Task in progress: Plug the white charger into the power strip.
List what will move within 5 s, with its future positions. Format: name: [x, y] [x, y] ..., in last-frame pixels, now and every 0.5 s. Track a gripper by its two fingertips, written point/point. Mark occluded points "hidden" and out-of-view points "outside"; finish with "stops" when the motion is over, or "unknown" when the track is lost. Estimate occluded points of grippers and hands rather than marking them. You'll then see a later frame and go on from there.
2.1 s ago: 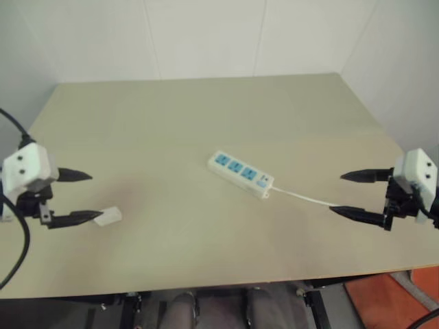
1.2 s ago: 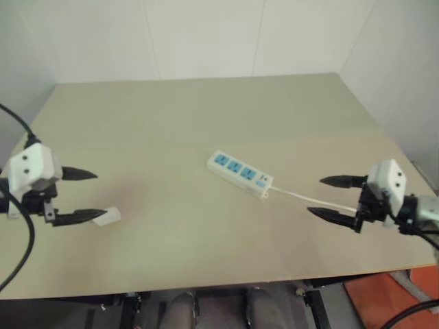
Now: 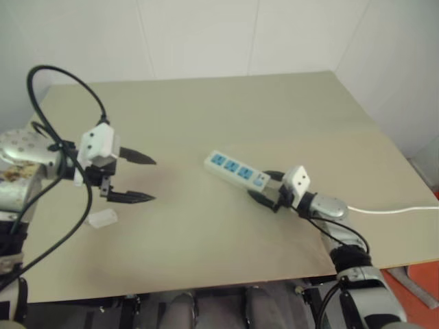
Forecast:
white power strip with blue sockets: [238, 174] [233, 173] [227, 176] [214, 221] [209, 226] [208, 227] [207, 226] [206, 224] [207, 223] [205, 223] [201, 222]
white charger: [103, 219] [98, 221] [98, 221] [98, 221] [98, 221] [98, 221] [98, 221] [98, 221] [100, 221] [130, 209] [167, 193]
left gripper: [157, 163]/[156, 198] [155, 167]/[154, 201] [151, 164]/[152, 199] [117, 162]/[119, 199] [83, 191]/[84, 226] [85, 202]/[88, 234] [99, 204]/[105, 229] [105, 208]/[112, 236] [110, 210]/[116, 234] [142, 200]/[145, 216] [180, 184]/[181, 197]
right gripper: [261, 172]/[248, 191] [256, 170]/[241, 190] [251, 172]/[238, 193] [237, 204]/[236, 233] [231, 208]/[232, 237] [231, 211]/[230, 239] [230, 211]/[229, 239] [230, 209]/[228, 237] [230, 209]/[229, 236] [228, 208]/[227, 236] [225, 208]/[223, 236]

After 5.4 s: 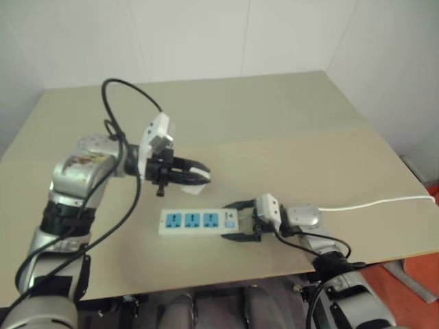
white power strip with blue sockets: [199, 222] [202, 234] [204, 232] [207, 224] [208, 222] [209, 222] stops
white charger: [195, 181] [193, 188] [201, 196] [212, 206] [215, 207] [221, 212] [224, 215] [224, 218] stops
left gripper: [210, 171]/[211, 181] [208, 178]/[208, 188] [216, 185]/[216, 195] [226, 194]/[226, 204] [227, 194]/[228, 205] [232, 200]/[234, 211] [234, 204]/[236, 215] [234, 207]/[235, 218] [232, 209]/[232, 221] [231, 211]/[231, 224] [224, 208]/[224, 234]
right gripper: [222, 207]/[221, 236] [224, 216]/[226, 246] [226, 214]/[228, 243] [229, 208]/[228, 236] [231, 206]/[230, 234] [232, 206]/[231, 234] [233, 207]/[231, 235] stops

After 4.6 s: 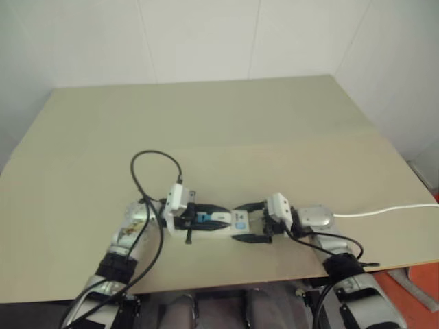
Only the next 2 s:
left gripper: [231, 211]/[231, 225] [224, 208]/[224, 235] [217, 203]/[217, 234] [191, 191]/[191, 223] [152, 192]/[152, 222]
right gripper: [232, 209]/[231, 236] [235, 209]/[233, 236] [235, 208]/[234, 235] [249, 202]/[249, 232] [303, 194]/[300, 223]

